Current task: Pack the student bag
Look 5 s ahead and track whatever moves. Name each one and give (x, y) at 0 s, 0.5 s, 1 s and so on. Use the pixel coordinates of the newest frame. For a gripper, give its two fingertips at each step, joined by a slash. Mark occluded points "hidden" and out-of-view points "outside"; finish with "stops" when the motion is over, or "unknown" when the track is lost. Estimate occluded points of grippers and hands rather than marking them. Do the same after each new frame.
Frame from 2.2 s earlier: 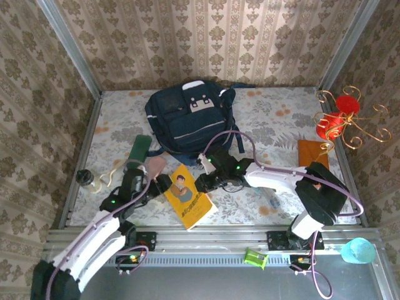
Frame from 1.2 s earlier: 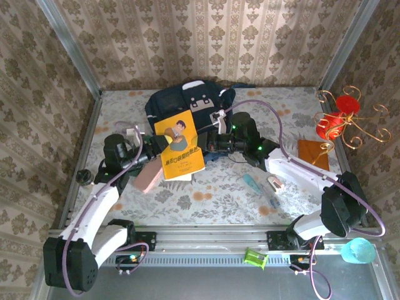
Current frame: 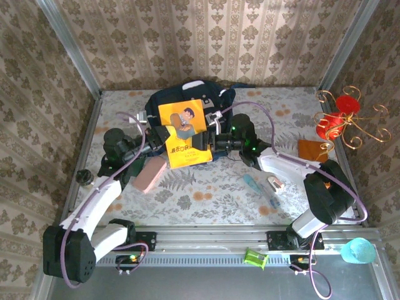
yellow picture book: (185, 134) (188, 132) (224, 127) (233, 131) (242, 134) (243, 137) (233, 142) (221, 142) (212, 134) (203, 126) (197, 120)
left gripper: (173, 130)/(173, 134) (174, 129)/(174, 133) (193, 132)/(192, 141) (200, 137)/(198, 146) (207, 141)/(203, 150) (208, 141)/(205, 146) (203, 128)/(201, 131) (199, 119)/(198, 123) (202, 116)/(201, 120) (205, 113)/(204, 117) (204, 110)/(203, 113)
right gripper: (192, 139)/(193, 144) (200, 137)/(201, 141) (232, 131)/(233, 134) (240, 134)/(240, 138) (248, 138)/(248, 142) (248, 140)/(248, 144) (239, 142)/(239, 146) (226, 141)/(227, 145) (216, 134)/(216, 138) (205, 127)/(206, 131) (200, 122)/(200, 126)

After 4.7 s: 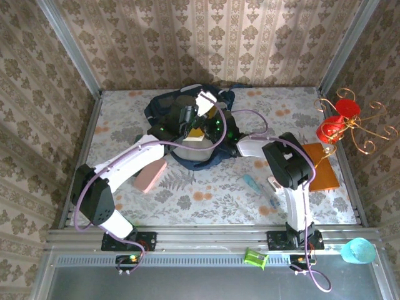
navy backpack: (192, 126) (193, 127) (193, 127) (193, 125) (195, 123) (197, 123) (198, 123) (199, 122) (203, 121) (209, 121) (212, 122)
left gripper: (206, 112)/(205, 116) (204, 109)/(203, 113) (205, 112)/(204, 116) (207, 126)/(206, 130) (226, 139)/(222, 147) (199, 131)/(196, 141) (172, 128)/(172, 136) (169, 131)/(170, 136) (173, 136)/(174, 139) (183, 141)/(183, 144) (184, 141)/(185, 144)
right gripper: (201, 124)/(202, 128) (203, 123)/(203, 128) (219, 132)/(217, 141) (227, 143)/(227, 147) (241, 126)/(241, 132) (225, 130)/(227, 139) (214, 142)/(215, 150) (217, 146)/(218, 152) (224, 143)/(225, 147) (228, 137)/(230, 144) (215, 145)/(216, 153)

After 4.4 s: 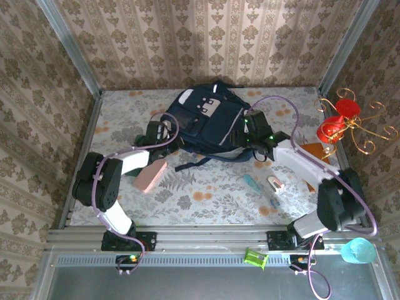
navy backpack: (208, 121) (211, 122) (214, 123) (217, 124) (217, 124) (217, 125) (213, 125) (208, 124) (207, 124) stops
left gripper: (182, 141)/(183, 144) (184, 141)/(185, 144) (186, 140)/(186, 144) (188, 140)/(188, 143) (188, 140)/(188, 144) (186, 141)/(186, 144) (180, 140)/(181, 143) (176, 140)/(176, 144) (188, 143)/(186, 154) (211, 156)/(209, 167) (208, 156)/(207, 164)
right gripper: (231, 135)/(233, 142) (217, 144)/(219, 151) (204, 152)/(205, 160) (190, 161)/(191, 169) (196, 164)/(197, 171) (205, 167)/(206, 173) (213, 166)/(214, 173) (220, 165)/(221, 171) (219, 165)/(219, 171) (219, 164)/(220, 171) (228, 162)/(228, 168)

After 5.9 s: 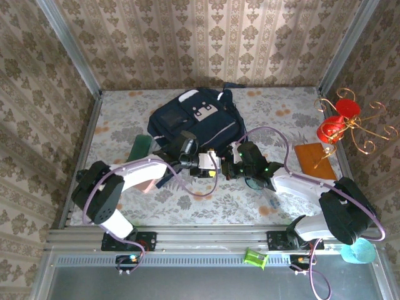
navy backpack: (197, 128) (196, 129) (194, 130) (193, 132) (194, 133) (196, 135) (196, 136) (197, 137) (199, 137) (202, 135) (207, 133)
left gripper: (216, 161)/(214, 172) (211, 161)/(210, 167) (198, 156)/(197, 163) (211, 159)/(210, 171) (210, 158)/(209, 166) (200, 160)/(199, 166) (214, 159)/(213, 167) (208, 160)/(207, 166) (199, 160)/(199, 165) (199, 158)/(198, 163) (202, 152)/(200, 160)
right gripper: (224, 163)/(225, 169) (231, 161)/(232, 167) (230, 159)/(231, 165) (223, 162)/(224, 169) (226, 161)/(227, 168) (225, 159)/(226, 165) (227, 160)/(228, 166) (232, 156)/(232, 163) (235, 151)/(236, 157) (235, 147)/(236, 154) (231, 149)/(232, 155)

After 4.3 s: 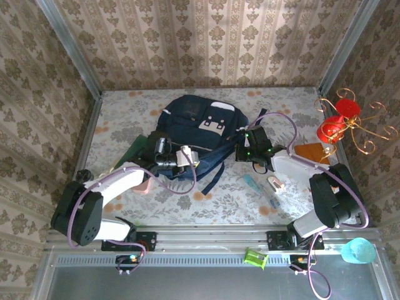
navy backpack: (200, 136) (205, 133) (209, 131) (213, 129) (211, 129) (210, 129) (208, 128) (204, 127) (201, 127) stops
left gripper: (198, 160)/(198, 164) (201, 154)/(199, 161) (203, 148)/(201, 158) (204, 147)/(201, 157) (200, 161)/(199, 166) (201, 162)/(200, 166) (210, 161)/(209, 165) (209, 157)/(208, 162) stops
right gripper: (237, 147)/(238, 153) (233, 148)/(233, 154) (228, 150)/(229, 156) (226, 152)/(227, 158) (232, 149)/(232, 159) (234, 150)/(234, 157) (231, 154)/(231, 160) (229, 151)/(228, 158) (228, 149)/(228, 155) (226, 151)/(226, 155) (226, 151)/(226, 155)

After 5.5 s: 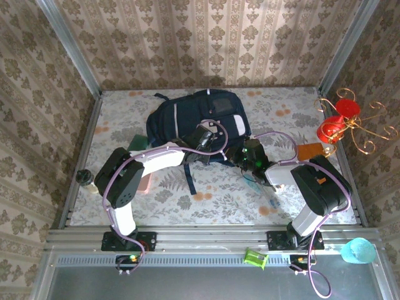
navy backpack: (199, 127) (199, 127) (199, 127) (203, 126) (205, 126) (206, 126) (209, 126) (213, 127) (214, 130) (212, 135) (210, 139)
left gripper: (210, 157)/(209, 161) (206, 157)/(205, 161) (195, 155)/(194, 159) (187, 154)/(186, 158) (189, 154)/(188, 158) (196, 154)/(195, 160) (193, 155)/(192, 160) (190, 156)/(189, 160) (187, 159)/(186, 163) (183, 165)/(182, 169) (182, 169)/(180, 174)
right gripper: (226, 151)/(226, 155) (226, 151)/(226, 155) (226, 151)/(226, 155) (233, 147)/(233, 151) (230, 145)/(230, 152) (222, 146)/(221, 157) (229, 143)/(228, 152) (236, 140)/(235, 148) (241, 139)/(240, 145) (243, 141)/(242, 146) (242, 143)/(241, 149)

